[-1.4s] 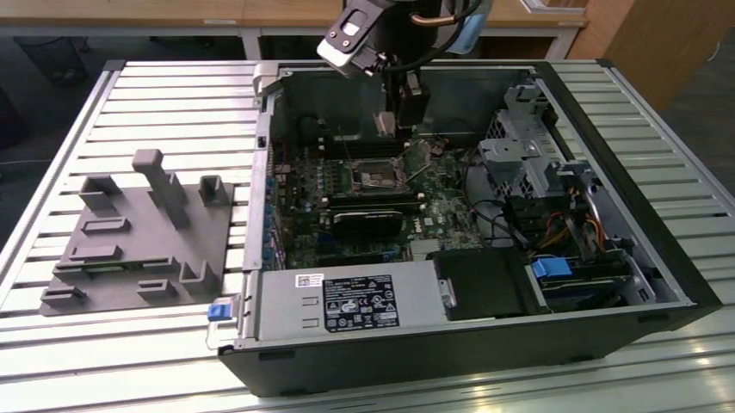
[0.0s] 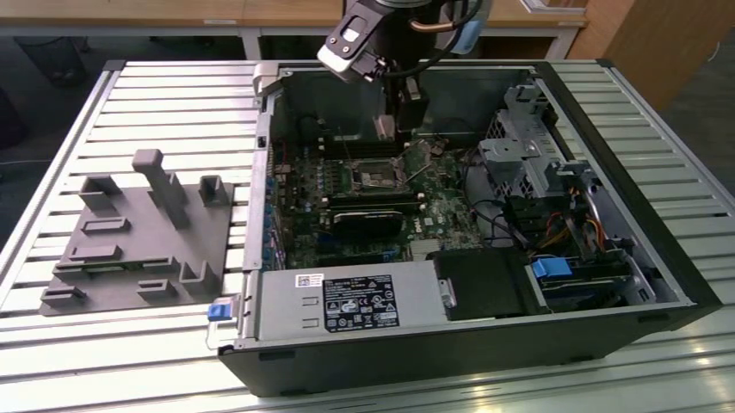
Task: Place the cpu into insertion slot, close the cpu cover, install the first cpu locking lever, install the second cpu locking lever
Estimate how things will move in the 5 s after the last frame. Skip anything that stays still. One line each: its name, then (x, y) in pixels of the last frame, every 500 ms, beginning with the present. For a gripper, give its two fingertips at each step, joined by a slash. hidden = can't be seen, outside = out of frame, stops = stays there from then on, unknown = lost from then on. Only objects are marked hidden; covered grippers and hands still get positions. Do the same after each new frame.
silver cpu chip: (388, 126) (388, 128) (388, 129) (387, 130) (387, 132) (387, 133) (387, 135) (387, 137) stops

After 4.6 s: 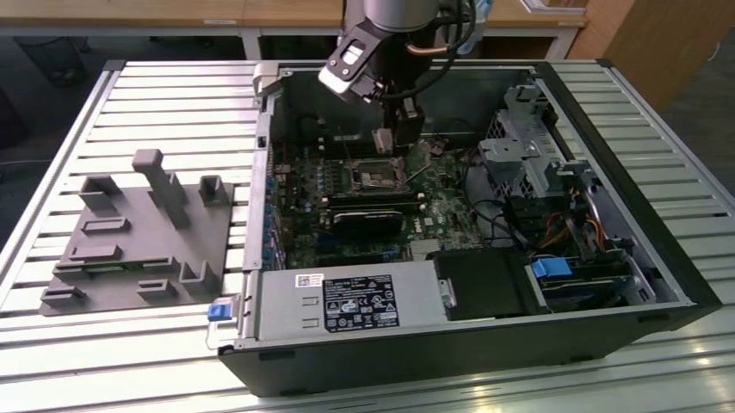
silver cpu chip: (386, 140) (385, 142) (385, 144) (384, 146) (384, 148) (384, 149) (383, 151) (383, 152) stops
gripper: (398, 166)/(391, 143) (398, 168)/(391, 145) (397, 170)/(390, 147) (395, 172)/(390, 149) (395, 173)/(390, 151) (395, 175)/(390, 152) (394, 176)/(390, 154) (394, 178)/(389, 156) stops

